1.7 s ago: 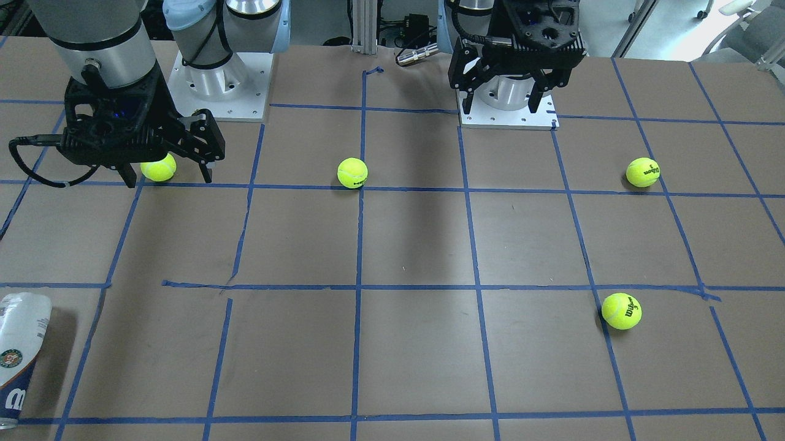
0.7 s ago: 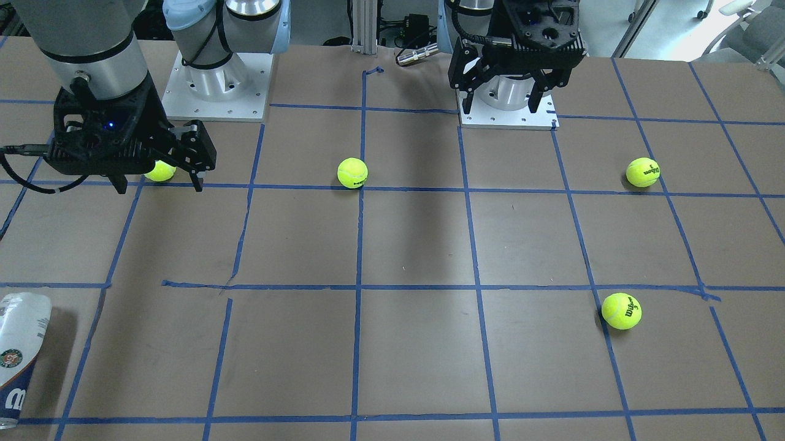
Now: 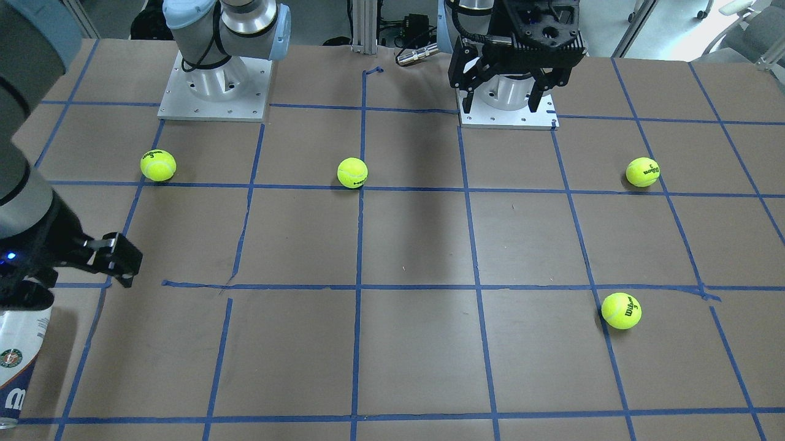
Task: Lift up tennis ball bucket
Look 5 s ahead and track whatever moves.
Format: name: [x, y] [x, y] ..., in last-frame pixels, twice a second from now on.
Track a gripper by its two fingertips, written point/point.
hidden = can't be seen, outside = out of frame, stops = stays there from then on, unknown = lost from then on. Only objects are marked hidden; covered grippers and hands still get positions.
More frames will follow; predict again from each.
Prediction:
white and blue tennis ball can: [15, 359] [15, 359] [15, 359] [14, 358] [9, 355] [5, 352] [69, 334] [156, 311] [243, 287] [282, 287] [320, 287]
robot's right gripper: [130, 279]/[59, 279] [56, 360]/outside [19, 392]/outside [13, 405]/outside [21, 403]/outside [11, 403]/outside [16, 394]/outside [118, 371]/[71, 384] [258, 334]/[219, 343] [330, 313]/[296, 326] [370, 294]/[353, 322]

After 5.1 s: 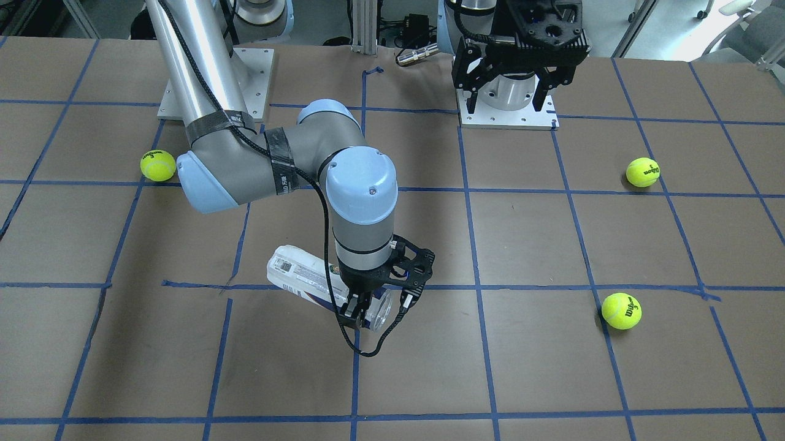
white and blue tennis ball can: [329, 287] [344, 295] [358, 303] [372, 307] [382, 306] stops
robot's left gripper: [533, 108]/[472, 111] [533, 110]/[472, 112] [532, 111]/[472, 114] [532, 112]/[472, 113] [533, 112]/[472, 113] [531, 115]/[471, 116] [526, 149]/[465, 148] [518, 202]/[459, 201] [488, 267]/[437, 264] [467, 302]/[424, 299] [449, 305]/[411, 303]
robot's right gripper: [373, 293]/[360, 322] [388, 292]/[385, 322] [400, 287]/[406, 315] [414, 285]/[421, 313] [414, 279]/[424, 320] [373, 300]/[373, 348] [301, 307]/[284, 361] [273, 252]/[236, 305] [229, 204]/[164, 241] [230, 180]/[162, 205] [234, 176]/[166, 195]

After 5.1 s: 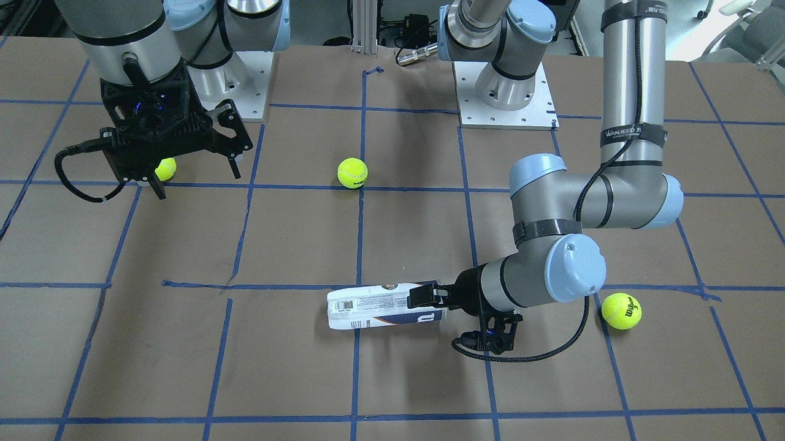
white and blue tennis ball can: [386, 305] [384, 305] [394, 302] [405, 298] [419, 304] [436, 324] [436, 317] stops
robot's left gripper: [447, 304]/[410, 303] [440, 303]/[406, 302] [425, 301]/[413, 301] [424, 294]/[420, 294] [432, 283]/[430, 283] [433, 302]/[429, 302] [423, 299]/[419, 299] [420, 296]/[416, 296] [418, 305]/[414, 305] [437, 305]/[404, 306] [451, 279]/[389, 280]
robot's right gripper: [235, 176]/[167, 195] [234, 177]/[166, 194] [234, 177]/[166, 194] [233, 178]/[165, 195] [232, 178]/[164, 194] [230, 168]/[161, 183] [230, 159]/[162, 174] stops

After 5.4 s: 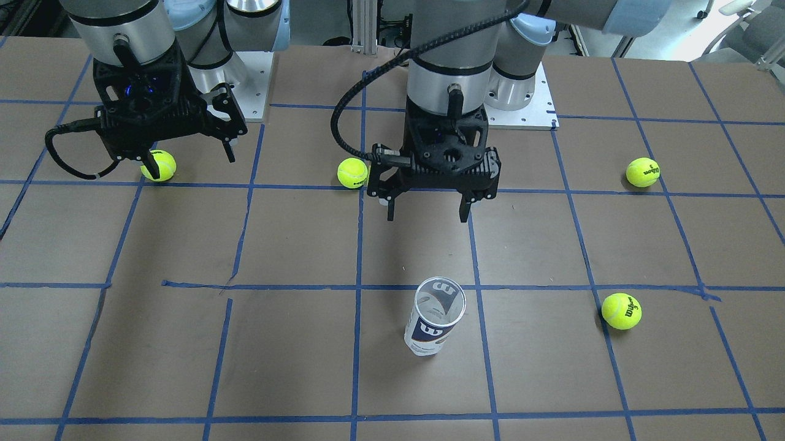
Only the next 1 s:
robot's left gripper: [460, 218]/[394, 218] [495, 147]/[434, 149] [551, 134]/[492, 140]

